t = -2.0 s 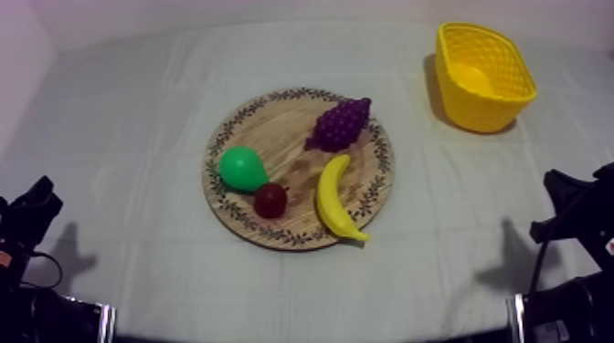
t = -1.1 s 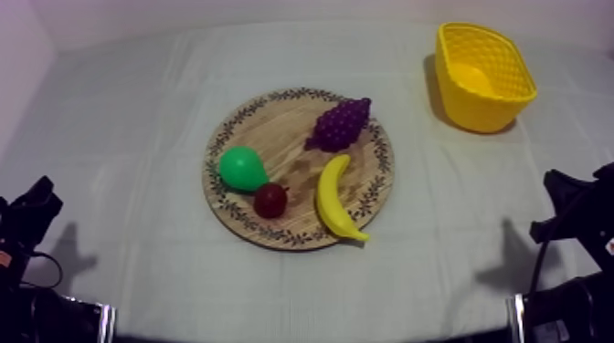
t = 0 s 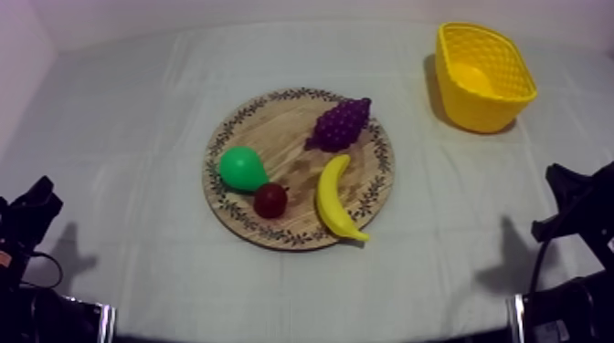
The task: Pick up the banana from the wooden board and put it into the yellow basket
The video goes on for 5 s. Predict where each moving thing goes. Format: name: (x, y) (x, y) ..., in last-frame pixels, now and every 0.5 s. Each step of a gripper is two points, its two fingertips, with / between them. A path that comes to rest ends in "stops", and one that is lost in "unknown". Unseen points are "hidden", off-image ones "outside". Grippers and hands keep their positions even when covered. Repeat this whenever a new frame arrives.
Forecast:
robot's right gripper: (550, 170)/(551, 170) (566, 135)/(567, 135) (567, 68)/(567, 68) (525, 13)/(526, 12) (474, 12)/(475, 12) (416, 68)/(417, 67) (383, 83)/(385, 83) (372, 104)/(378, 102) (353, 132)/(392, 114) (343, 169)/(417, 134) (331, 181)/(404, 150)

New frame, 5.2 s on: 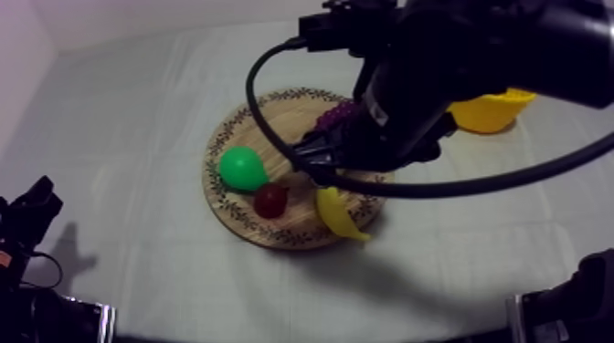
yellow banana: (334, 199) (334, 199) (338, 199) (343, 198) (364, 174) (402, 117) (456, 36) (490, 22) (491, 47) (492, 72) (486, 84)
robot's right gripper: (322, 182)/(391, 154) (312, 190)/(372, 166) (304, 204)/(355, 180) (318, 193)/(339, 182) (336, 179)/(358, 169) (369, 101)/(393, 93) (428, 17)/(451, 14) (473, 5)/(494, 6) (479, 36)/(502, 37) (478, 40)/(520, 44) (545, 23)/(549, 25)

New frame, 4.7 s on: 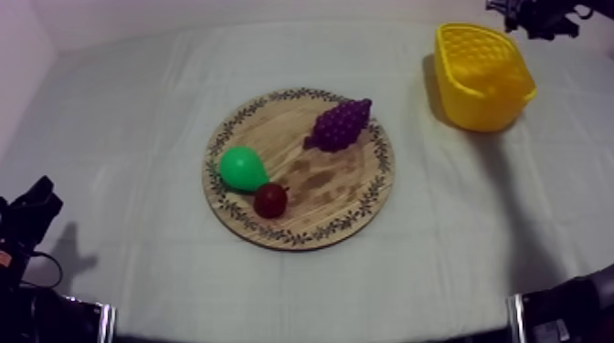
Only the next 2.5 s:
yellow banana: (492, 82) (483, 85) (477, 86) stops
robot's right gripper: (503, 28)/(529, 33) (555, 36)/(556, 37) (556, 103)/(556, 104) (537, 162)/(537, 162) (539, 177)/(540, 176) (538, 177)/(539, 177)

